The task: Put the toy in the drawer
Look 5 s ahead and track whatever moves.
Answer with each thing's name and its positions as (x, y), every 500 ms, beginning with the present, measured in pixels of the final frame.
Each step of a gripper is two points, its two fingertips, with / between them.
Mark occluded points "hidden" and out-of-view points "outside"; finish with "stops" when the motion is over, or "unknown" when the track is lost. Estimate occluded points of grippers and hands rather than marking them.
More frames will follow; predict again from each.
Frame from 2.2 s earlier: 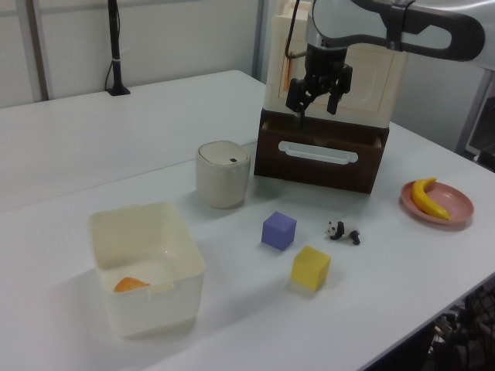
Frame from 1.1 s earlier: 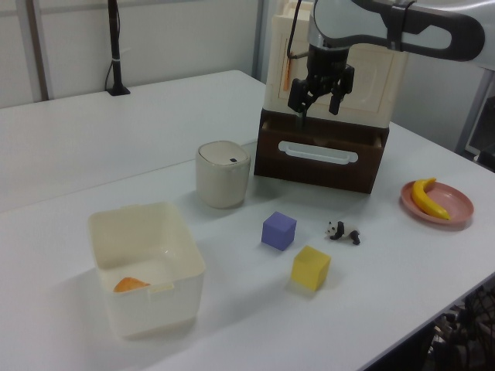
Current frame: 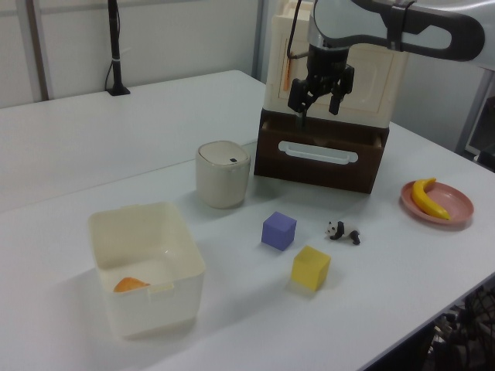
gripper: (332, 113)/(302, 124) (333, 115)/(302, 126) (333, 141)/(304, 155) (331, 166)/(305, 182) (348, 180)/(322, 198) (355, 198)/(332, 218) (362, 200)/(344, 222) (363, 204)/(359, 229) (362, 215)/(363, 240) (360, 221)/(364, 245) (355, 218)/(359, 239)

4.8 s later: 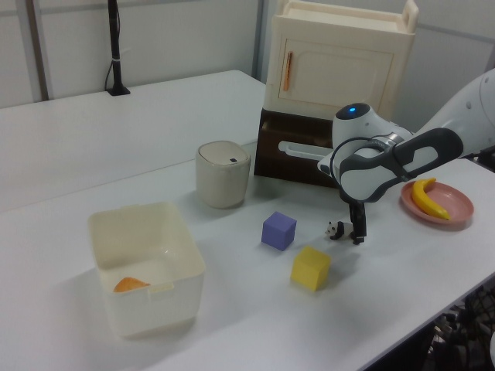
panda toy: (343, 232) (343, 232) (341, 231) (340, 228) (338, 217) (335, 191) (339, 157) (345, 135) (341, 126) stops
gripper: (356, 217)/(360, 241) (355, 222)/(358, 236) (354, 223)/(356, 233) (353, 223)/(356, 233) (351, 212)/(352, 221) (350, 188)/(351, 196) (354, 148)/(354, 156) (366, 130)/(364, 138) (357, 127)/(354, 135) stops

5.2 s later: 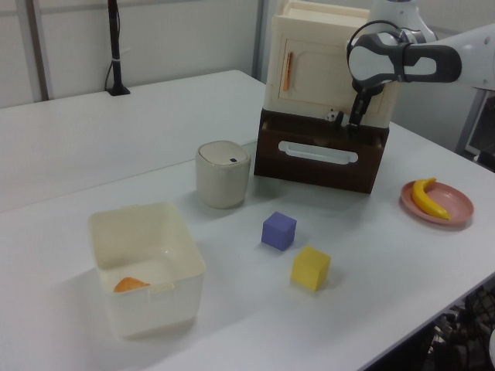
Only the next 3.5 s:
panda toy: (343, 123) (346, 141) stops
gripper: (357, 122)/(353, 130) (356, 118)/(351, 129) (356, 117)/(350, 130) (339, 117)/(331, 134) (332, 112)/(317, 131) (334, 120)/(305, 132) (343, 123)/(312, 135) (348, 116)/(317, 128)

